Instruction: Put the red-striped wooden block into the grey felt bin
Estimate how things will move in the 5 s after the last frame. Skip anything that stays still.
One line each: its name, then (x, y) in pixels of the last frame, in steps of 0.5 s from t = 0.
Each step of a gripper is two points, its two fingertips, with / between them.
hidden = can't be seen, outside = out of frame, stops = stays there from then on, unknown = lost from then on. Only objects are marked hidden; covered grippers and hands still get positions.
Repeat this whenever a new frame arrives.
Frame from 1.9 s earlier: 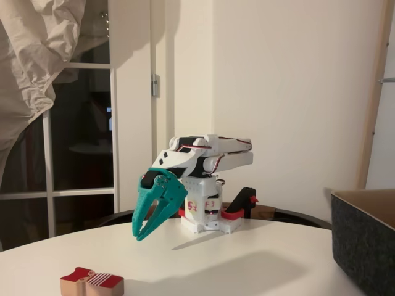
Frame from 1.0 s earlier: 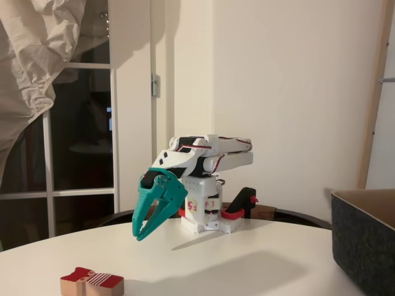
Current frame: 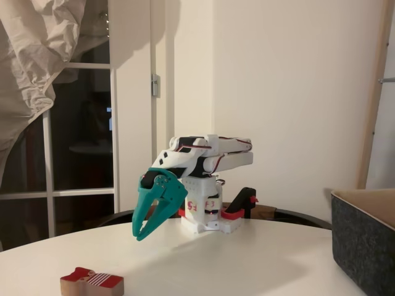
gripper: (112, 202)/(112, 202) (112, 202)/(112, 202) (112, 202)/(112, 202) (110, 199)/(109, 198) (110, 126)/(108, 123) (123, 34)/(118, 31) (72, 77)/(52, 60) (92, 169)/(58, 153) (85, 215)/(41, 201) (74, 258)/(26, 245) (71, 292)/(20, 281)

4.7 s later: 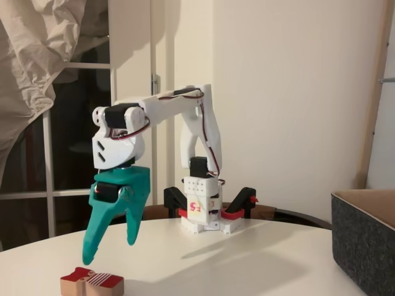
red-striped wooden block: (92, 284) (92, 284) (93, 284) (94, 283) (95, 282) (82, 269) (53, 234) (43, 181) (96, 130) (252, 102) (369, 99)
gripper: (72, 273)/(23, 261) outside/(21, 290) outside outside outside outside outside outside (63, 59)/(50, 45) (299, 7)/outside outside

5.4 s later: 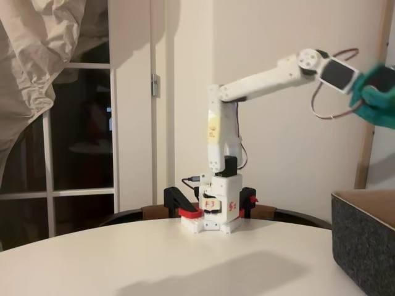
gripper: outside outside outside outside (214, 11)/outside (98, 91)/(84, 78) (94, 168)/(90, 164) (101, 150)/(101, 150) (106, 189)/(106, 189) (108, 196)/(108, 196) (110, 199)/(110, 199)

